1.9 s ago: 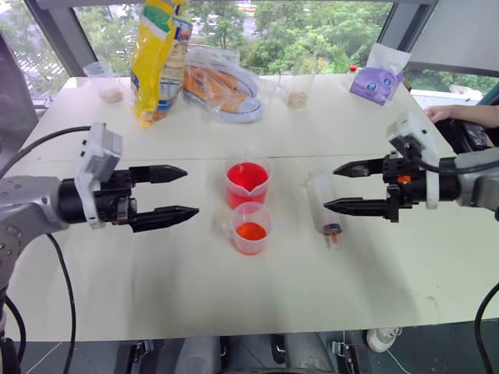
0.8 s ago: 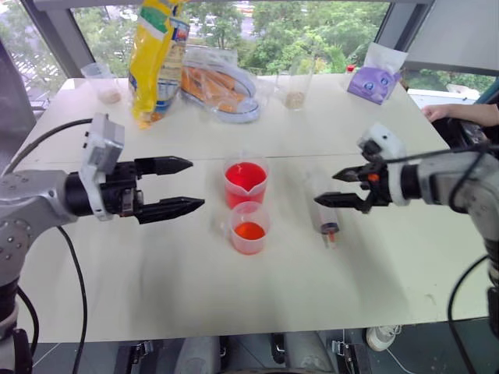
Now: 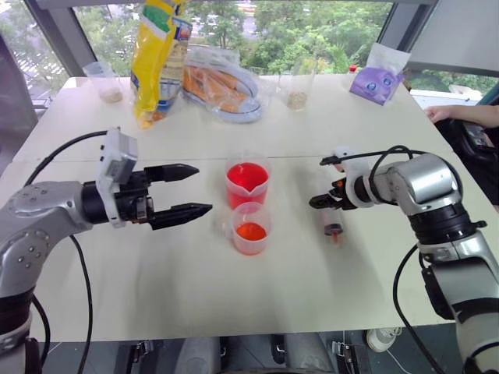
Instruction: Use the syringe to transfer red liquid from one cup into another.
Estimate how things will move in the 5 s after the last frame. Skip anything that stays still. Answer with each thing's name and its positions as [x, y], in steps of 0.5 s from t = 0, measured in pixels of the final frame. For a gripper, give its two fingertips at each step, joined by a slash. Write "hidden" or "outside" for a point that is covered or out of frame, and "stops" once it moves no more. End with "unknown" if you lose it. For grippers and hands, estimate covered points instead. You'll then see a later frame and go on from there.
large clear plastic syringe: [324, 205] [328, 192] [287, 84] [253, 119] [243, 139] [240, 142] [240, 141] [242, 139] [244, 137] [239, 136] [244, 126]
left gripper: [200, 171]/[213, 206] [198, 168]/[212, 204] [200, 139]/[212, 176] [197, 130]/[210, 166] [213, 103]/[232, 134] [224, 96]/[243, 119] [233, 96]/[243, 108] [240, 96]/[246, 103] [243, 92]/[248, 96] [233, 77]/[244, 88] [198, 85]/[215, 107]
right gripper: [331, 189]/[309, 203] [326, 180]/[309, 188] [295, 72]/[267, 86] [260, 107]/[237, 118] [250, 127]/[227, 138] [246, 132]/[224, 144] [246, 132]/[225, 145] [249, 132]/[228, 144] [251, 132]/[230, 144] [246, 135]/[224, 148] [251, 120]/[227, 132]

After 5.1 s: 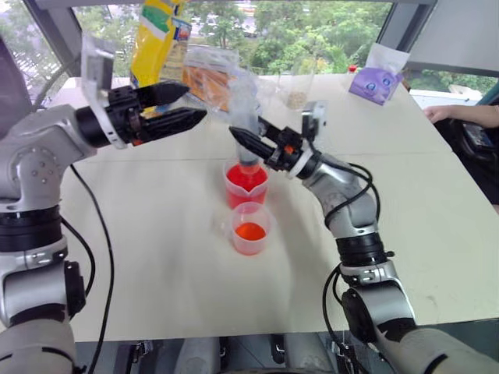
large clear plastic syringe: [246, 123] [249, 131] [244, 158] [244, 165] [243, 171] [242, 175] [239, 179] [265, 167] [296, 152] [330, 178] [338, 202]
left gripper: [189, 88]/[207, 112] [193, 94]/[206, 119] [212, 104]/[221, 125] [224, 113]/[231, 127] [236, 123]/[242, 129] [234, 131]/[238, 137] [232, 137]/[235, 143] [224, 143]/[229, 157] [213, 152]/[222, 177] [211, 156]/[222, 189] [213, 161]/[226, 192]
right gripper: [253, 116]/[228, 128] [258, 134]/[232, 153] [252, 156]/[228, 176] [251, 160]/[227, 180] [249, 164]/[227, 184] [247, 164]/[224, 184] [243, 164]/[221, 184] [267, 152]/[247, 168] [297, 140]/[279, 148] [327, 166]/[312, 171] [334, 185]/[317, 195]

